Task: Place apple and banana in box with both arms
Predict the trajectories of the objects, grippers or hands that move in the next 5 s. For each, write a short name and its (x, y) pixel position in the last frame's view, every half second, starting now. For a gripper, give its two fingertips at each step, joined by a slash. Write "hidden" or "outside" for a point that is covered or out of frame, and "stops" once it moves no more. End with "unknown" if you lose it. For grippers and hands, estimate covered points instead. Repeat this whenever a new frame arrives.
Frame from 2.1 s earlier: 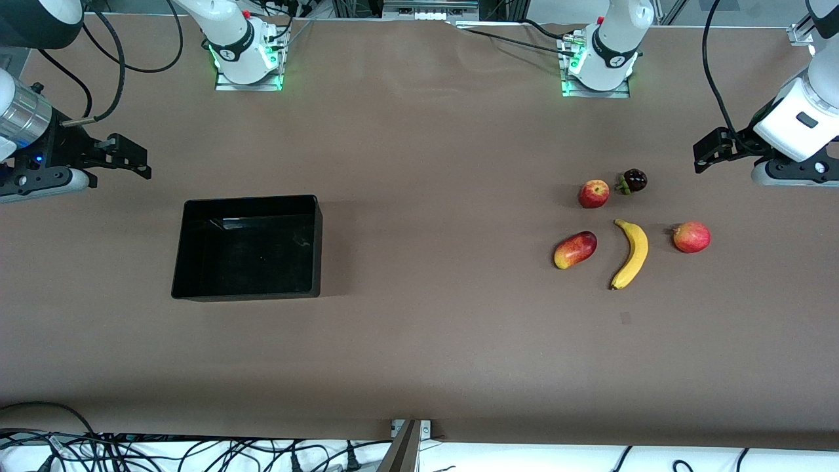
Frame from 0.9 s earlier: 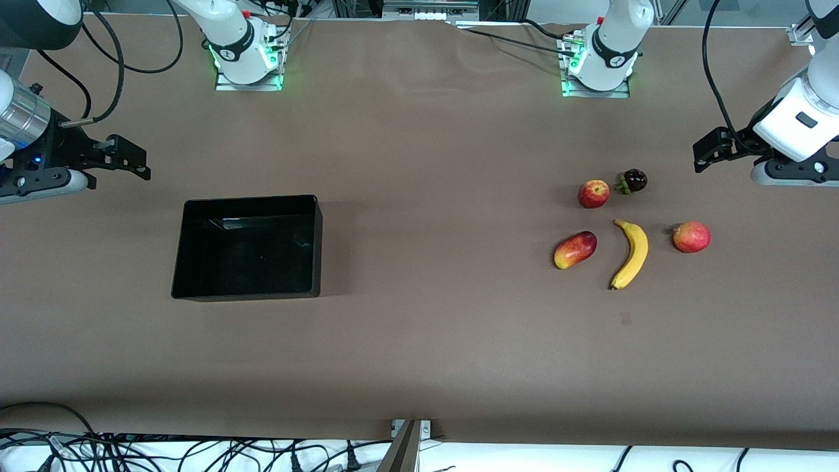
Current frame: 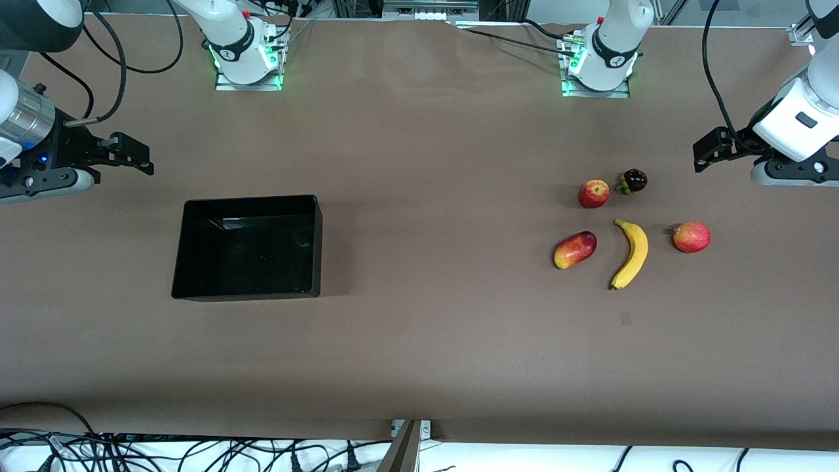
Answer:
black box: (248, 248) (248, 248) (248, 248) (248, 248) (248, 248) (248, 248) (249, 248) (257, 249) (286, 251) (408, 232) (477, 221)
robot's right gripper: (101, 178)/(150, 170) (104, 178)/(152, 170) (107, 181)/(155, 173) (135, 211)/(179, 205) (162, 243)/(201, 237) (165, 250)/(200, 246) (180, 246)/(197, 244) (187, 245)/(188, 244) (215, 253)/(217, 252) (352, 220)/(354, 220) (412, 211)/(413, 211)

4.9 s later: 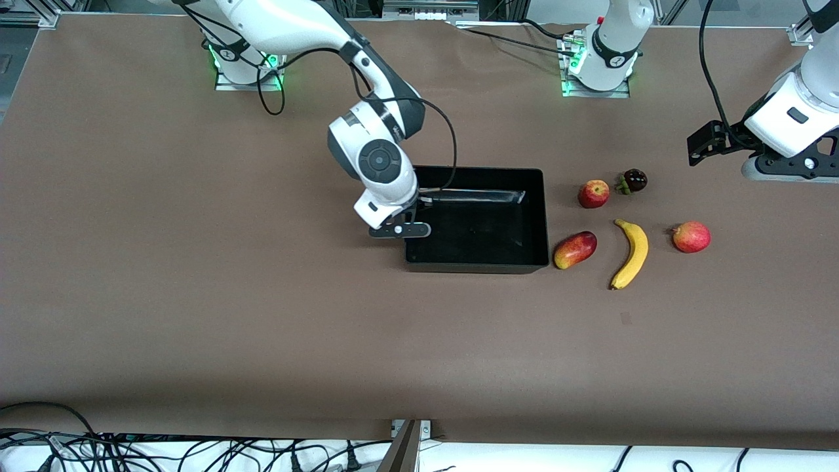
red apple: (594, 194) (594, 194) (594, 194) (594, 194) hidden (607, 194) (545, 200) hidden hidden (510, 206) (510, 206)
robot's left gripper: (692, 161)/(747, 163) (677, 140)/(729, 142) (616, 186)/(657, 190) (584, 193)/(618, 197) (579, 195)/(604, 198) (589, 196)/(615, 200) (535, 206)/(561, 209) (494, 209)/(518, 212) (491, 210)/(524, 213) (547, 212)/(587, 214) (628, 250)/(663, 264)
robot's right gripper: (407, 210)/(408, 210) (417, 212)/(419, 212) (402, 219)/(429, 220) (302, 231)/(345, 236) (208, 188)/(255, 190) (132, 160)/(181, 160) (118, 147)/(167, 146) (97, 146)/(147, 144) (82, 138)/(135, 136) (89, 159)/(141, 157) (85, 158)/(138, 156)

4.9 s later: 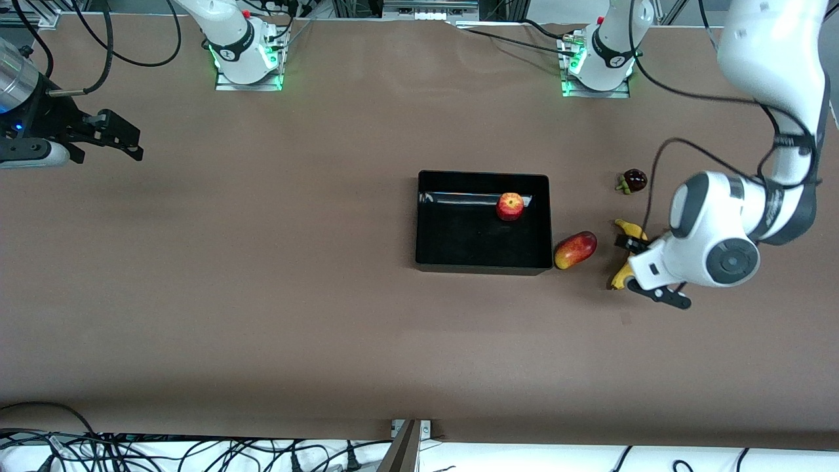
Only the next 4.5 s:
yellow banana: (633, 253) (633, 253) (632, 251) (561, 224) (494, 210) (471, 214) stops
robot's left gripper: (624, 245)/(661, 258) (623, 256)/(644, 267) (626, 255)/(637, 262) (573, 231)/(585, 239) (470, 211)/(483, 216) (470, 216)/(481, 220) (469, 227)/(502, 236) (597, 216)/(643, 215) (693, 184)/(748, 177) (715, 158)/(768, 154)

